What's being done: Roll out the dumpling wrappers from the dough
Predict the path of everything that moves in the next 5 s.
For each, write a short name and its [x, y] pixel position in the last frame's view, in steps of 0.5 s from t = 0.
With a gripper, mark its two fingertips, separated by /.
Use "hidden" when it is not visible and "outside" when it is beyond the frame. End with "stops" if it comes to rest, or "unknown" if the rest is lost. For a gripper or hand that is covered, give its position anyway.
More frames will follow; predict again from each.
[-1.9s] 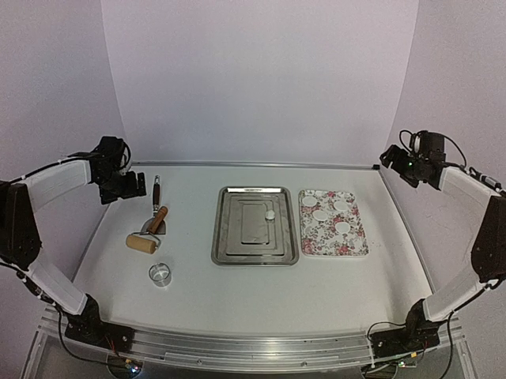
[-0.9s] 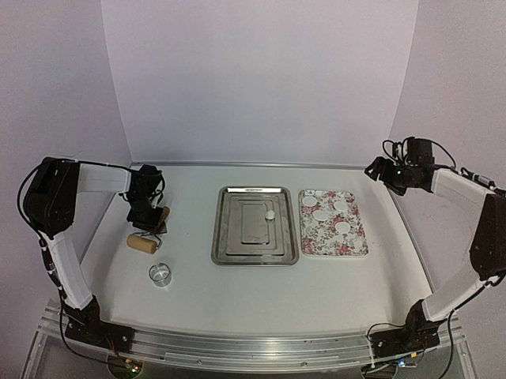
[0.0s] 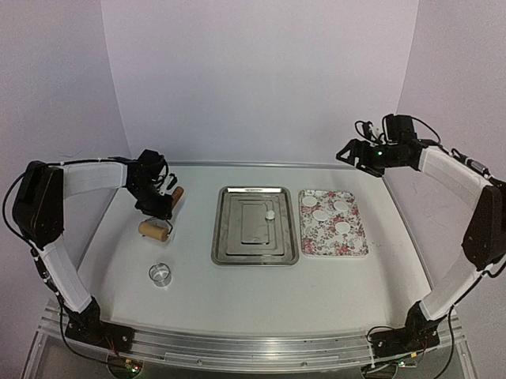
wooden dough roller: [161, 217] [233, 231] [253, 241] [258, 244] [262, 244] [265, 241] [275, 233] [294, 219] [293, 199] [285, 195] [285, 197]
left gripper: [169, 219]/[162, 215] [239, 233]/[235, 227] [259, 243]/[254, 235] [264, 247]/[259, 239] [268, 247]/[263, 239] [271, 244]/[266, 234] [269, 230]/[265, 220] [260, 202]/[260, 194] [219, 206]/[220, 199] [217, 217]/[221, 212] [216, 220]/[220, 217]
right gripper: [336, 157]/[355, 167] [291, 179]/[302, 193] [282, 199]/[291, 213] [280, 214]/[290, 227] [279, 220]/[288, 233] [279, 223]/[286, 233] [286, 219]/[291, 227] [300, 206]/[304, 212] [300, 187]/[304, 193] [295, 183]/[299, 189] [294, 184]/[298, 190]

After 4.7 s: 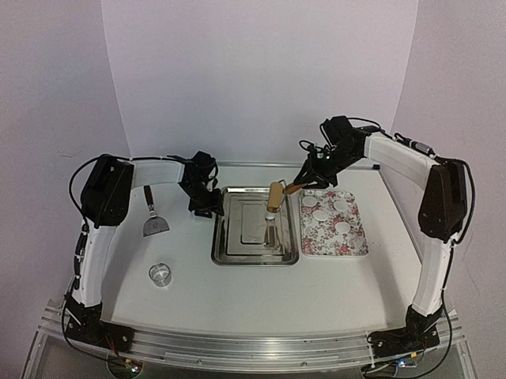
wooden dough roller: [285, 195] [285, 198] [284, 203] [282, 217] [282, 221] [280, 221] [277, 213] [276, 211] [276, 220] stops
metal tray: [255, 225] [252, 230] [250, 236] [250, 246] stops
white dough piece: [270, 215] [267, 219] [265, 224] [264, 233] [265, 233] [265, 233] [265, 233] hidden hidden hidden hidden
left gripper: [217, 218]/[222, 214] [215, 222]/[219, 219] [213, 227]/[216, 224] [210, 238]/[214, 235] stops
right gripper: [294, 182]/[298, 189] [294, 185]/[298, 191] [293, 190]/[297, 196] [292, 202]/[296, 209] [291, 205]/[295, 212] [289, 206]/[294, 213] [287, 199]/[292, 206] [285, 198]/[290, 204] [285, 205]/[290, 212] stops

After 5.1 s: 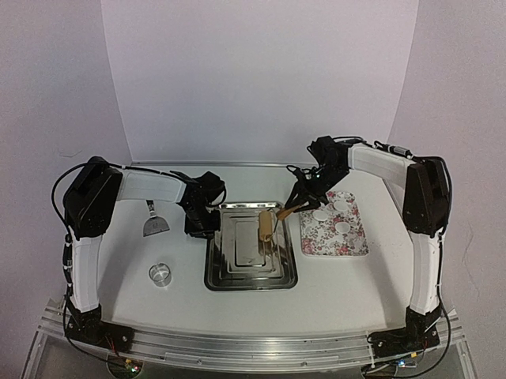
wooden dough roller: [277, 220] [275, 220] [275, 221] [278, 222] [278, 222] [278, 222] [274, 222] [272, 221] [270, 221] [259, 222] [259, 221]
metal tray: [251, 246] [251, 246] [251, 246] [251, 246] [251, 246] [251, 246] [251, 246] [251, 246] [251, 246] [251, 246] [241, 250]
white dough piece: hidden hidden hidden hidden hidden hidden hidden [265, 233] [264, 233] [263, 233] [259, 242]
right gripper: [285, 206]/[289, 213] [284, 207]/[289, 213] [284, 207]/[289, 214] [287, 208]/[292, 215] [287, 208]/[292, 215] [287, 208]/[291, 215] [283, 208]/[288, 214] [280, 206]/[286, 212] [277, 206]/[282, 212] [265, 208]/[270, 214] [266, 206]/[272, 212]

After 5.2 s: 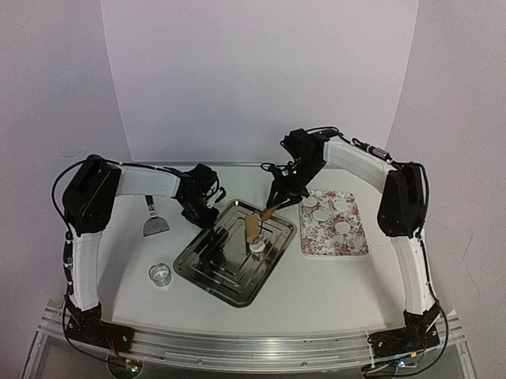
wooden dough roller: [260, 221] [276, 223] [272, 222] [266, 230] [265, 232] [266, 233] [268, 234] [267, 234] [266, 234] stops
left gripper: [210, 230]/[213, 227] [219, 220]/[226, 216] [183, 227]/[204, 223] [171, 249]/[190, 244] [172, 252]/[187, 248] [174, 255]/[184, 252] stops
right gripper: [267, 205]/[274, 211] [285, 205]/[292, 210] [281, 205]/[289, 210] [274, 212]/[281, 216] [273, 215]/[280, 219] [273, 217]/[280, 221] [275, 218]/[282, 222] [275, 219]/[282, 223] [274, 219]/[281, 224] stops

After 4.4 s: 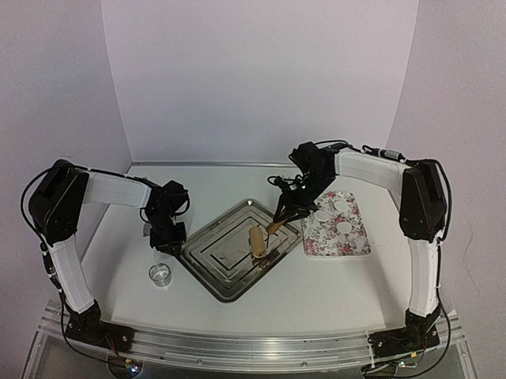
wooden dough roller: [266, 235] [264, 235] [261, 235] [258, 236] [254, 237] [249, 237] [244, 238] [238, 238] [235, 238] [247, 226] [271, 203]
white dough piece: [259, 247] [257, 246] [255, 246] [252, 243] [249, 241] [244, 240] [239, 240] [235, 242] [236, 246] [244, 244] [244, 243]
left gripper: [176, 256]/[180, 253] [176, 256]/[180, 253] [176, 256]/[180, 253] [176, 256]/[180, 254] [176, 257]/[180, 254] [176, 257]/[180, 254] [176, 257]/[180, 254] [176, 257]/[180, 254] [177, 253]/[182, 251] [185, 246]/[190, 243] [183, 242]/[193, 240]
right gripper: [274, 220]/[281, 224] [272, 220]/[279, 225] [270, 220]/[276, 226] [266, 221]/[273, 226] [262, 222]/[268, 227] [257, 223]/[264, 227] [252, 223]/[258, 227] [245, 223]/[251, 227] [240, 222]/[247, 226] [253, 210]/[260, 214] [277, 188]/[283, 193]

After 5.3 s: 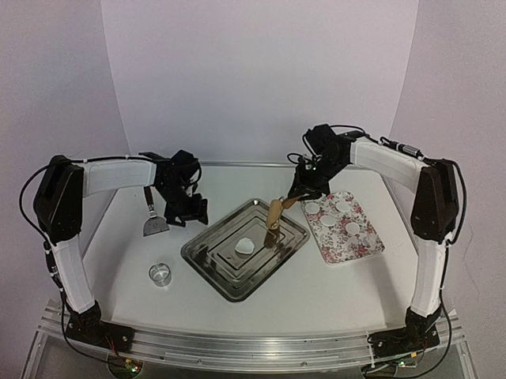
wooden dough roller: [284, 209] [287, 199] [289, 195] [283, 202] [277, 207] [271, 216] [260, 233] [254, 239] [253, 239] [252, 238] [248, 237]
left gripper: [185, 227]/[207, 223] [213, 216]/[227, 216] [224, 217]/[231, 216] [209, 234]/[213, 231] [197, 253]/[209, 243] [190, 235]/[212, 223] [201, 219]/[214, 219] [201, 220]/[209, 222] [199, 221]/[205, 221] stops
right gripper: [289, 196]/[295, 201] [294, 188]/[299, 194] [296, 185]/[300, 191] [291, 190]/[296, 197] [285, 194]/[290, 201] [280, 203]/[286, 210] [268, 219]/[274, 226] [261, 225]/[267, 232] [260, 225]/[266, 232] [258, 225]/[265, 231] [253, 223]/[260, 229]

